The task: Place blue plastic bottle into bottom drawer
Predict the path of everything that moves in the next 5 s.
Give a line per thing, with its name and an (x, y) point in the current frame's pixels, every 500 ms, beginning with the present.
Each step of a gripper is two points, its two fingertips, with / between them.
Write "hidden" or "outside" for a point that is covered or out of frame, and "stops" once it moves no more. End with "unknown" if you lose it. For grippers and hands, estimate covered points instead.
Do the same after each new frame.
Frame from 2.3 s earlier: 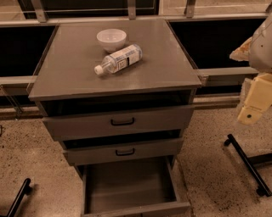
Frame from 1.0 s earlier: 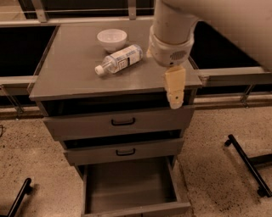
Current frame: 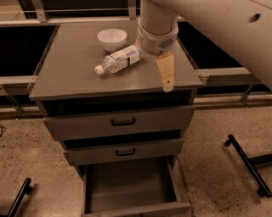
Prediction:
clear plastic bottle with blue-white label: (120, 59) (120, 59) (120, 59) (120, 59) (120, 59) (120, 59) (127, 63) (126, 60) (130, 56) (133, 62) (134, 70)
robot gripper with yellow fingers: (168, 90)/(137, 45) (164, 72)/(129, 34) (163, 70)/(128, 32) (156, 65)/(121, 31) (149, 63)/(116, 32) (140, 70)/(111, 45) (134, 74)/(116, 58) (130, 71)/(117, 55) (133, 67)/(122, 49) (134, 76)/(127, 52) (133, 84)/(128, 59)

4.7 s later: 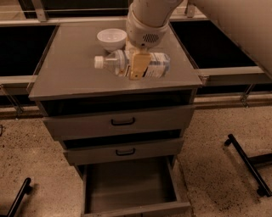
clear plastic bottle with blue-white label: (135, 64) (133, 73) (131, 95) (126, 113) (127, 127) (131, 141) (134, 154) (132, 155) (126, 160) (125, 168) (132, 175)
robot gripper with yellow fingers: (135, 79)/(128, 53) (133, 87)/(128, 62) (129, 109)/(125, 85) (127, 127)/(120, 103) (128, 141)/(120, 119) (132, 153)/(123, 133) (136, 166)/(127, 148) (133, 166)/(124, 149) (127, 170)/(119, 154) (125, 178)/(119, 162) (131, 185)/(126, 168)

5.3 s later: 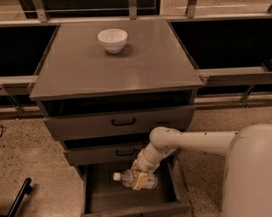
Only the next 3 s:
clear plastic bottle with blue-white label: (137, 179) (137, 179) (133, 175) (131, 180) (130, 181) (130, 182) (129, 179)
robot gripper with yellow fingers: (136, 189)/(131, 172) (135, 188)/(131, 171) (130, 183)/(129, 167) (128, 188)/(127, 172) (128, 189)/(127, 174) (128, 190)/(126, 175) (128, 188)/(126, 172)

